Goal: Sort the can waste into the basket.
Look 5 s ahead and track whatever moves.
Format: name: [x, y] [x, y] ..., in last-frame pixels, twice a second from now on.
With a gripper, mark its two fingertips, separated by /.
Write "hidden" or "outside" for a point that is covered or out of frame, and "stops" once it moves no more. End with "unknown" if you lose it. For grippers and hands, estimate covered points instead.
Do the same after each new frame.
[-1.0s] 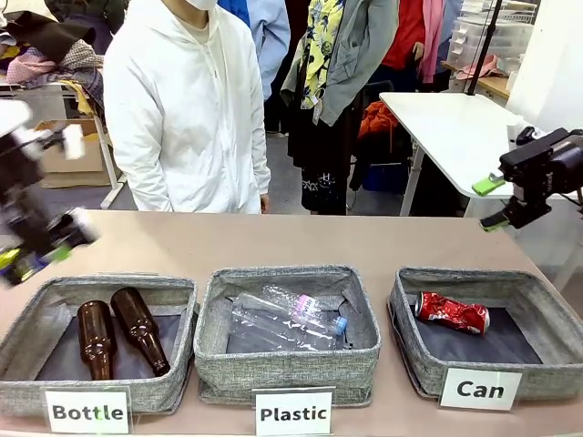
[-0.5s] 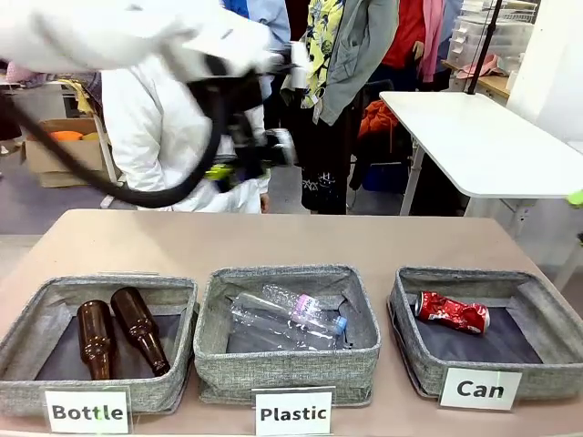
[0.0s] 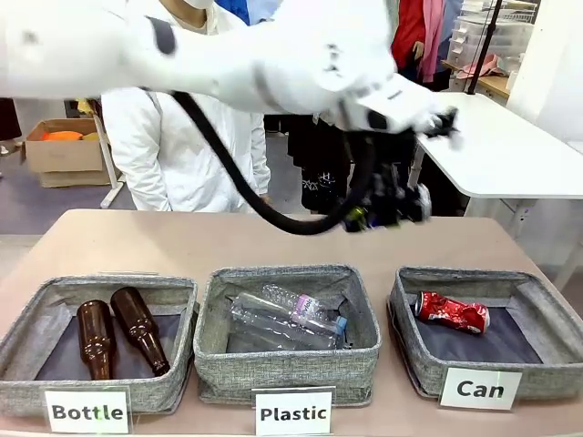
black Pepsi can: [386, 208] [436, 239] [486, 269] [476, 313] [476, 324] stops
robot's left gripper: [391, 225]/[392, 212] [463, 290]/[466, 277] [494, 290]/[493, 276] [491, 291]/[489, 268] [493, 288]/[491, 255] [470, 243]/[466, 214] [370, 164]/[355, 154] [184, 143]/[175, 158] [93, 175]/[103, 206] stops
robot's right gripper: outside outside outside outside outside outside [535, 213]/[527, 175] [424, 208]/[414, 172] [421, 197]/[420, 150] stops

